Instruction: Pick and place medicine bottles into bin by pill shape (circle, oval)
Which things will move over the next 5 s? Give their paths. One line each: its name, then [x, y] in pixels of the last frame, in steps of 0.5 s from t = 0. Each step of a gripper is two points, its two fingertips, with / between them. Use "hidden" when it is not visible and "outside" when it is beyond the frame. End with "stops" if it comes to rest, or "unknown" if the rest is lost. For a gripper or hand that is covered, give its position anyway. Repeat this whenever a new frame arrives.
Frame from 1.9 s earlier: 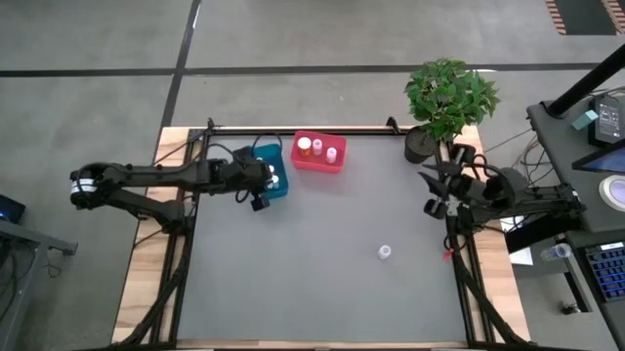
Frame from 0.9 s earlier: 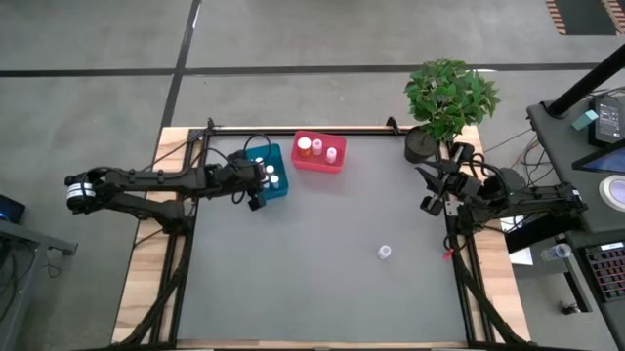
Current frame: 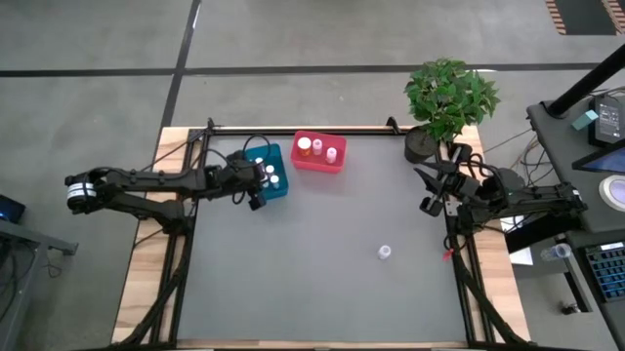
robot's left gripper: [264, 173]/[267, 179] [263, 173]/[266, 178] [265, 174]/[267, 179] [264, 175]/[267, 181] [264, 174]/[267, 182] [262, 170]/[266, 178] [264, 154]/[268, 163] [274, 160]/[277, 169] stops
robot's right gripper: [403, 171]/[405, 167] [403, 171]/[405, 167] [403, 171]/[405, 167] [403, 171]/[405, 167] [403, 171]/[405, 167] [403, 171]/[405, 167] [401, 168]/[402, 164] [377, 200]/[377, 195] [367, 245]/[368, 241] [393, 265]/[396, 263] [381, 255]/[393, 247]

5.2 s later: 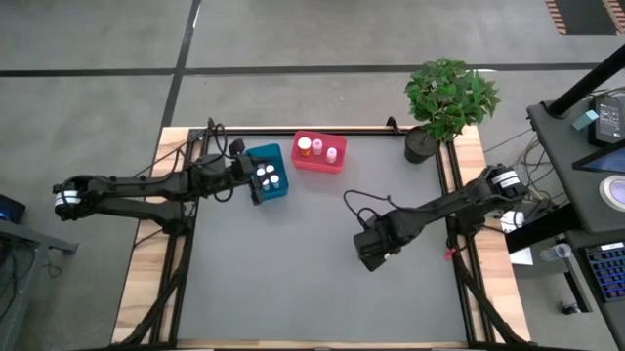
robot's left gripper: [274, 159]/[278, 168] [274, 159]/[278, 168] [273, 157]/[277, 166] [265, 139]/[270, 147] [259, 130]/[265, 138] stops
robot's right gripper: [378, 258]/[392, 247] [381, 259]/[389, 252] [369, 253]/[376, 247] [340, 198]/[345, 193] [331, 155]/[335, 149] [322, 150]/[325, 144] [321, 154]/[323, 148] [318, 157]/[321, 151] [315, 158]/[320, 149] [311, 155]/[315, 146] [314, 168]/[316, 160]

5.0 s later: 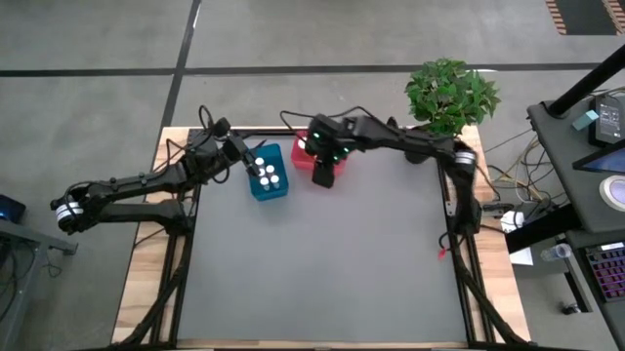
robot's left gripper: [259, 130]/[265, 138] [270, 143]/[273, 152] [271, 161]/[273, 171] [259, 167]/[261, 177] [251, 169]/[254, 179] [248, 178]/[250, 188] [243, 185]/[243, 189] [243, 188]/[244, 190] [244, 188]/[245, 190] [252, 179]/[252, 179] [245, 188]/[245, 188]
robot's right gripper: [314, 168]/[316, 160] [329, 174]/[330, 165] [360, 179]/[361, 169] [381, 185]/[382, 176] [397, 198]/[396, 188] [401, 215]/[400, 209] [408, 220]/[407, 218] [408, 221]/[408, 221] [407, 221]/[407, 221] [404, 200]/[404, 200] [402, 207]/[402, 207]

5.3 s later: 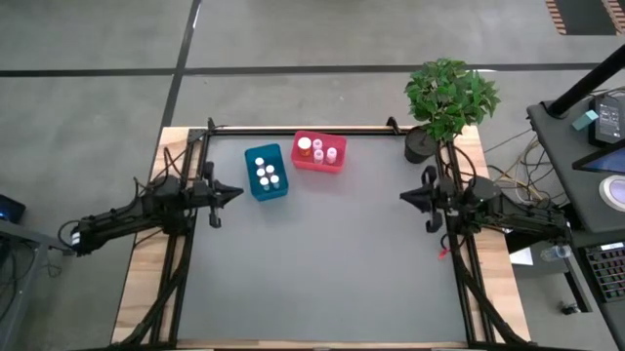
robot's right gripper: [399, 198]/[399, 198] [401, 177]/[401, 177] stops

